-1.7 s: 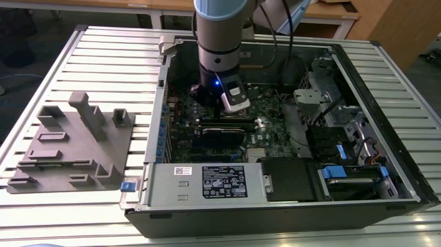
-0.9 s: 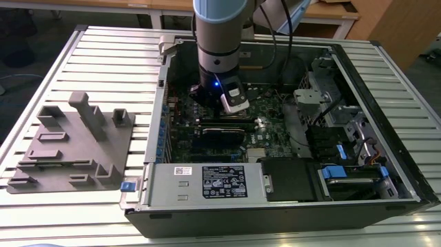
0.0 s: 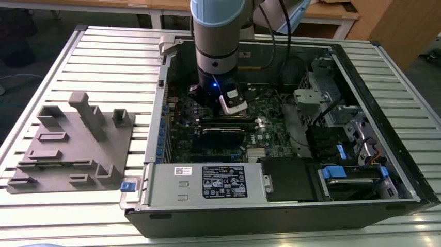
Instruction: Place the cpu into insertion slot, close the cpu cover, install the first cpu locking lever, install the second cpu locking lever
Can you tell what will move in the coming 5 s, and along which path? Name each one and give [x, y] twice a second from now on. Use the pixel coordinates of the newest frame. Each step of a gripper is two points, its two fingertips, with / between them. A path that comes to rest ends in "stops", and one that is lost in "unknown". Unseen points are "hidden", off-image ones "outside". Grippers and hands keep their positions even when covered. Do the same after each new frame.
gripper: [218, 118]/[217, 118] [217, 118]/[217, 118] [215, 118]/[215, 118] [215, 118]/[214, 118] [214, 119]/[214, 119] [214, 118]/[214, 118] [215, 116]/[214, 116] [215, 114]/[214, 114] [215, 114]/[215, 114] [223, 114]/[223, 114] [229, 114]/[229, 114]

